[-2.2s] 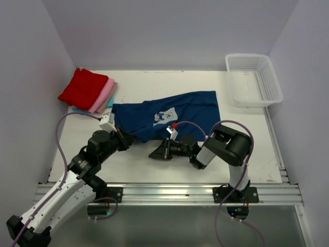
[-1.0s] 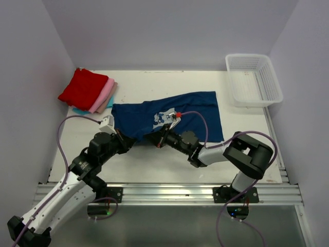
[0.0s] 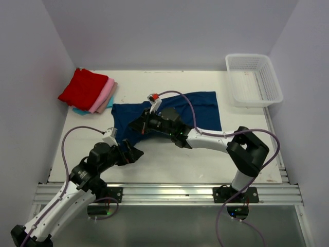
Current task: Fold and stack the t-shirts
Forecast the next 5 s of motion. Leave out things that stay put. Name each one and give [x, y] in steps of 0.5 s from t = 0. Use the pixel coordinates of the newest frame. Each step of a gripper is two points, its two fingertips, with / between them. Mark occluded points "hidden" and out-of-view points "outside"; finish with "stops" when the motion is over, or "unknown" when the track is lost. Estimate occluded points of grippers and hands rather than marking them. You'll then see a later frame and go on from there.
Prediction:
navy blue t-shirt with cartoon print: [170, 117] [169, 114] [163, 111] [164, 115] [165, 116] stops
robot's left gripper: [130, 155]/[143, 152] [127, 118]/[144, 120] [126, 112]/[145, 117] [128, 115]/[145, 120] [135, 117]/[138, 118] [134, 121]/[134, 121] [132, 117]/[142, 124] [131, 111]/[139, 116] [136, 113]/[136, 113] [124, 119]/[124, 119] [134, 124]/[134, 124]
robot's right gripper: [129, 124]/[129, 124] [133, 107]/[133, 107] [126, 83]/[126, 83] [133, 98]/[133, 98] [135, 96]/[135, 96] [135, 97]/[135, 97] [134, 96]/[134, 96] [134, 97]/[134, 97] [136, 101]/[136, 101] [138, 101]/[138, 101] [149, 118]/[149, 118]

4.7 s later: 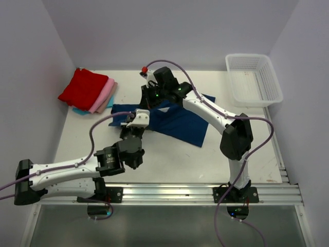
navy blue t-shirt with cartoon print: [166, 117] [165, 119] [163, 121] [162, 123] [161, 123] [163, 126] [167, 131] [169, 133] stops
robot's left gripper: [129, 115]/[129, 115] [133, 131]/[133, 131] [132, 138]/[132, 138] [135, 144]/[135, 144] [133, 146]/[133, 146] [132, 146]/[132, 146] [131, 147]/[131, 147] [134, 147]/[134, 147] stops
robot's right gripper: [140, 108]/[140, 108] [152, 123]/[152, 123] [157, 135]/[171, 129] [196, 141]/[196, 141] [196, 135]/[196, 135] [201, 145]/[201, 145] [209, 157]/[209, 157] [215, 163]/[215, 163] [205, 140]/[205, 140] [199, 144]/[199, 144] [199, 147]/[199, 147]

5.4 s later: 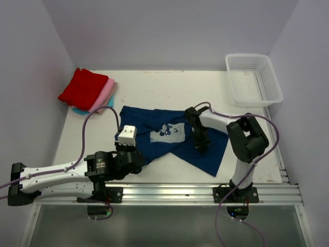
navy blue t-shirt with cartoon print: [171, 138] [174, 145] [174, 145] [174, 145] [174, 145] [174, 145] [174, 145] [166, 139] [164, 132] stops
robot's left gripper: [135, 146]/[135, 146] [136, 145]/[136, 145] [134, 152]/[134, 152] [121, 163]/[139, 160] [137, 139]/[137, 139] [140, 123]/[140, 123] [142, 117]/[142, 117] [135, 109]/[135, 109] [130, 99]/[130, 99] [130, 100]/[130, 100] [130, 101]/[130, 101]
robot's right gripper: [202, 156]/[202, 156] [210, 168]/[210, 168] [206, 164]/[206, 164] [206, 163]/[206, 163] [206, 163]/[206, 163] [206, 163]/[206, 163] [206, 163]/[206, 163] [204, 159]/[204, 159] [208, 147]/[208, 147] [207, 123]/[207, 123] [218, 123]/[218, 123]

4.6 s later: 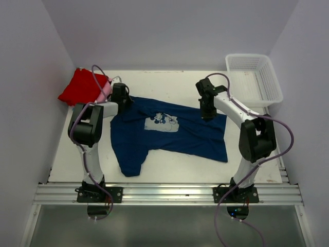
robot's left gripper: [130, 101]/[130, 101] [130, 101]/[130, 101] [130, 102]/[130, 102] [125, 99]/[125, 99] [126, 95]/[126, 95] [131, 93]/[131, 93] [129, 103]/[129, 103] [129, 110]/[129, 110] [129, 110]/[129, 110] stops
robot's right gripper: [207, 121]/[207, 121] [222, 122]/[222, 122] [223, 119]/[223, 119] [221, 105]/[221, 105] [217, 99]/[218, 100] [180, 76]/[185, 75] [142, 105]/[147, 103] [141, 111]/[146, 110] [141, 109]/[143, 108] [146, 115]/[146, 115] [149, 118]/[150, 118]

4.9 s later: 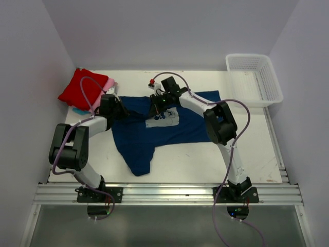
robot's left gripper: [129, 112]/[129, 112] [129, 113]/[129, 113] [124, 108]/[124, 108] [127, 109]/[127, 109] [128, 116]/[128, 116] [127, 117]/[127, 117] [128, 120]/[128, 120] [127, 117]/[127, 117] [131, 114]/[131, 114] [134, 129]/[134, 129] [136, 137]/[136, 137]
robot's right gripper: [149, 116]/[149, 116] [148, 130]/[157, 126] [149, 128]/[159, 123] [151, 129]/[162, 123] [150, 127]/[162, 121] [143, 109]/[143, 109] [138, 112]/[138, 112] [139, 112]/[139, 112] [139, 112]/[139, 112] [141, 111]/[141, 111] [143, 110]/[143, 110]

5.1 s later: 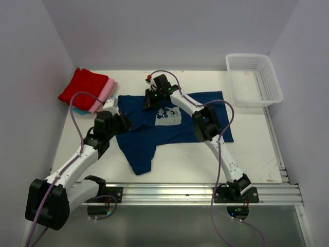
robot's left gripper: [132, 122]/[132, 122] [135, 109]/[135, 109] [138, 108]/[138, 108] [130, 109]/[130, 109] stops
robot's right gripper: [143, 110]/[143, 110] [146, 111]/[146, 111] [145, 111]/[149, 110] [148, 106]/[160, 104] [151, 124]/[152, 124] [145, 122]/[148, 122] [149, 119]/[152, 119] [150, 119]/[152, 119] [150, 122]/[152, 121] [151, 124]/[153, 123] [149, 124]/[150, 124]

